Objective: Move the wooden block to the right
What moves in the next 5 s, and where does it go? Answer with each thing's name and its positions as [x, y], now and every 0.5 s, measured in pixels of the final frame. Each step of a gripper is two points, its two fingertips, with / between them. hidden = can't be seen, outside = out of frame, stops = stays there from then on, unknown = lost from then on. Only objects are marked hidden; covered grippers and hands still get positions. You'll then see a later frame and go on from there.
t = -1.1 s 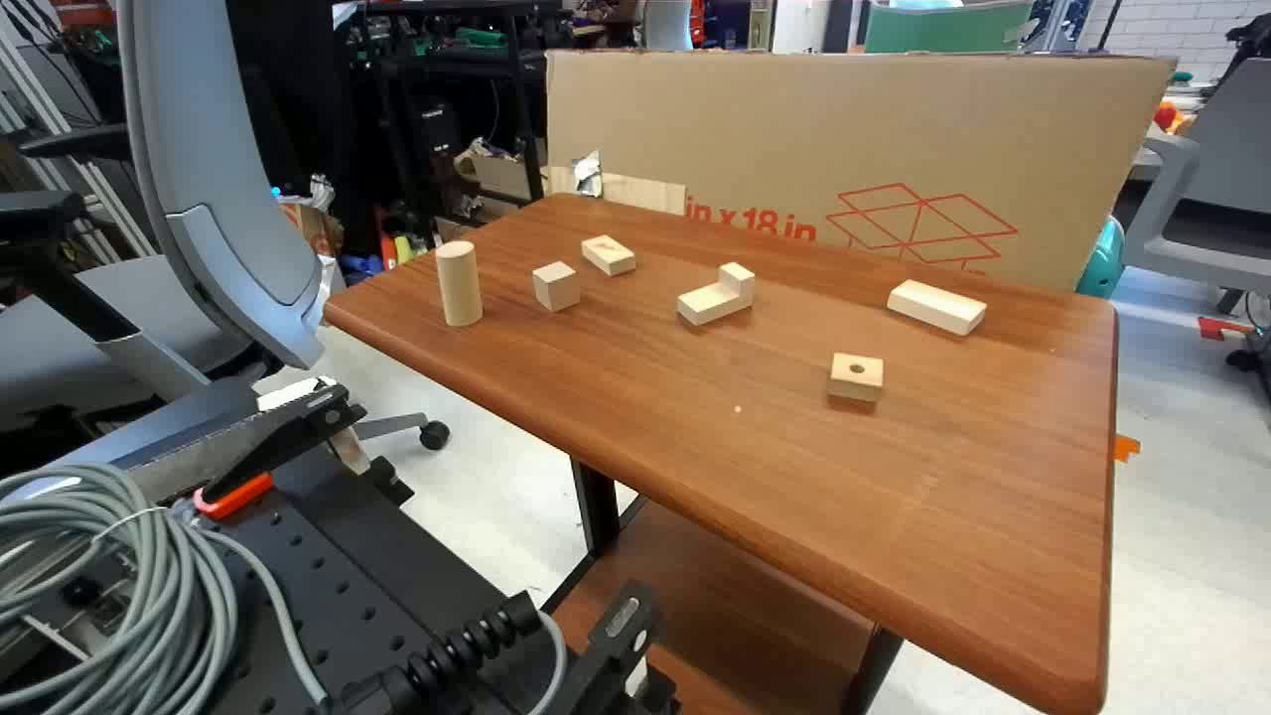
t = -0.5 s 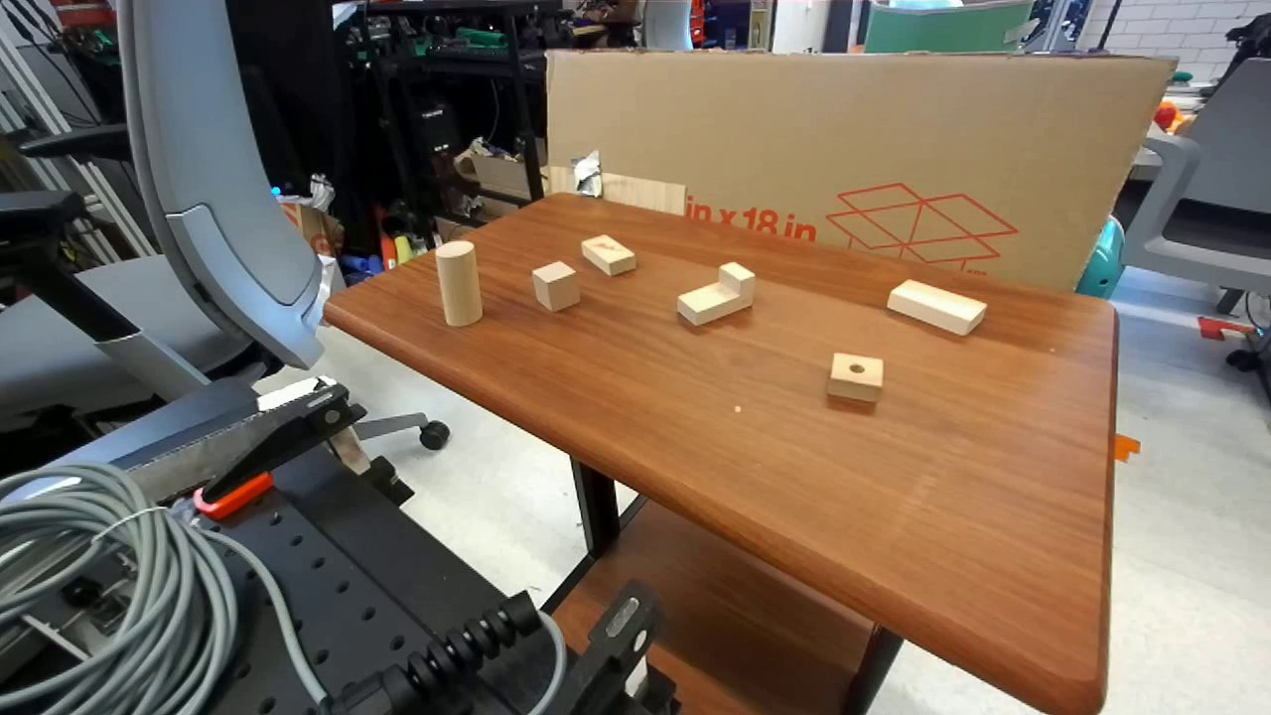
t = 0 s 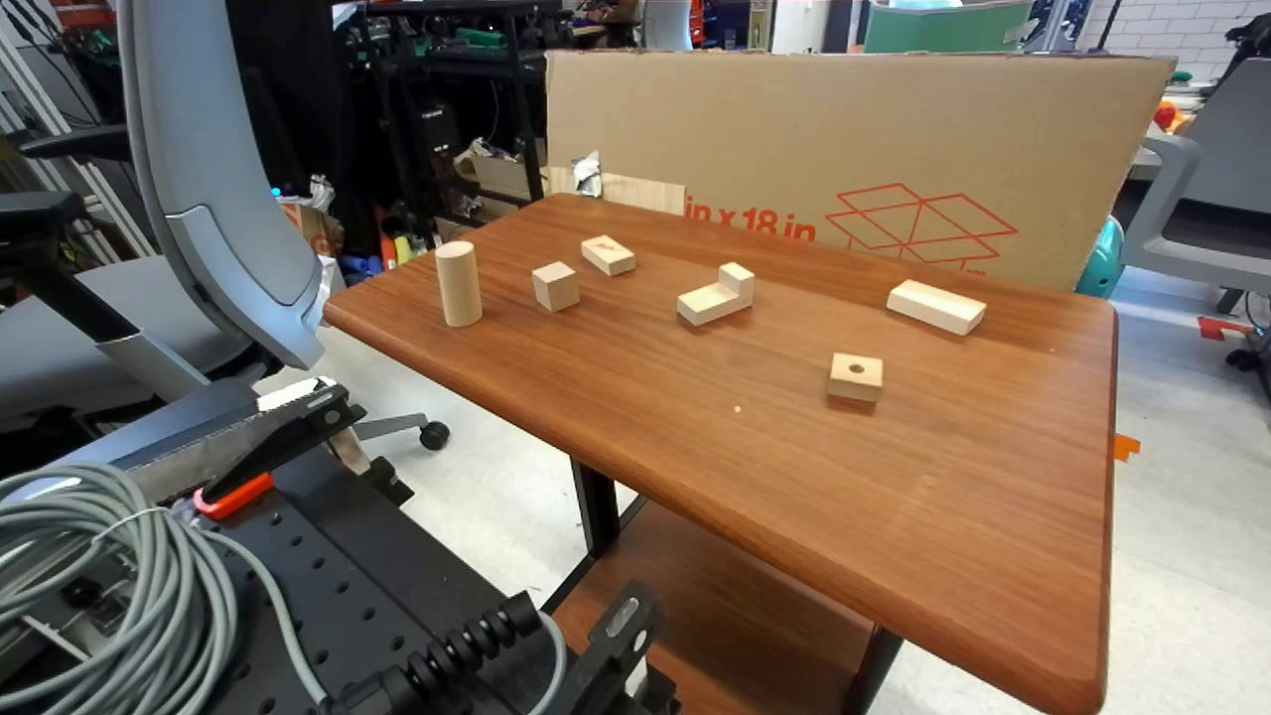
wooden cube: [556, 286] [556, 286] [556, 286] [556, 286] [556, 286] [556, 286] [584, 269] [614, 250] [651, 243] [710, 266] [750, 303]
gripper: outside [513, 24]/[451, 23] [582, 132]/[527, 119] [595, 221]/[542, 205] [594, 264]/[541, 251] [593, 281]/[546, 271] [579, 289]/[559, 286] [618, 259]/[597, 256] [674, 237]/[651, 231] [753, 265]/[729, 250] [760, 321]/[737, 301]

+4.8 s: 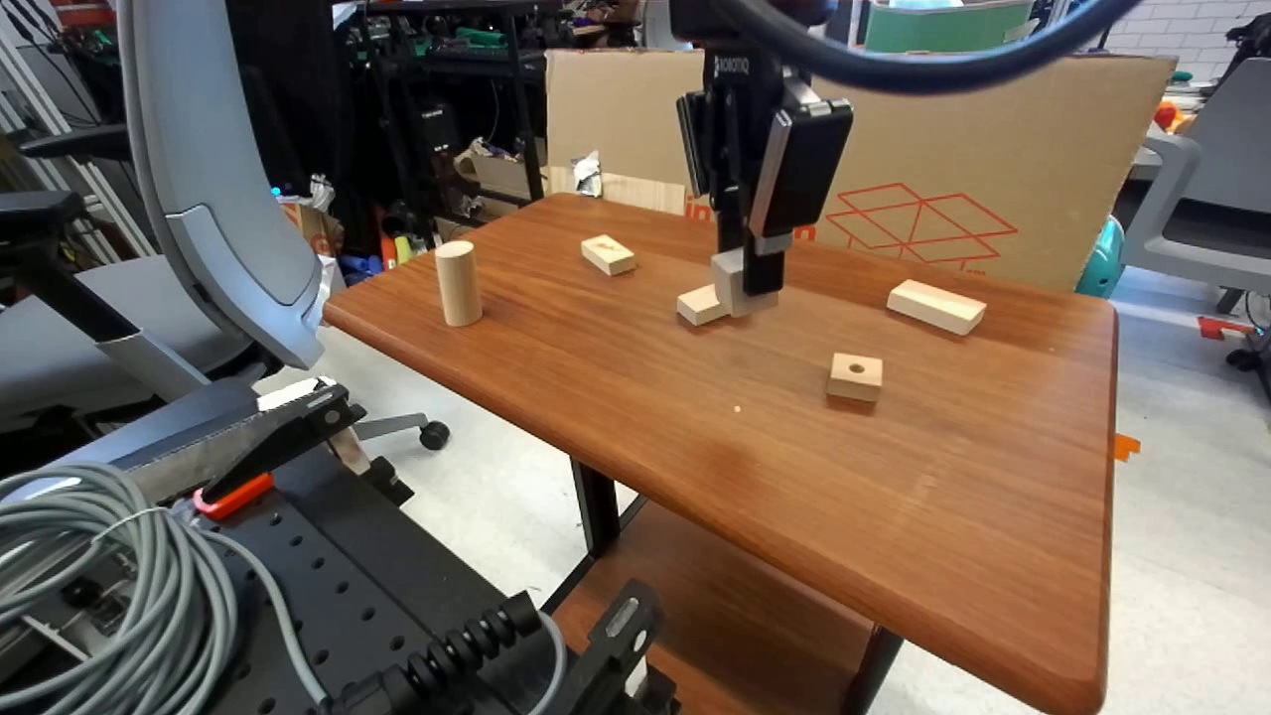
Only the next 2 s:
wooden cube: [745, 280] [757, 337] [765, 375] [766, 384] [767, 389]
gripper: [762, 292]/[738, 274] [768, 356]/[744, 335] [779, 403]/[757, 379] [803, 397]/[759, 355] [832, 183]/[738, 154]

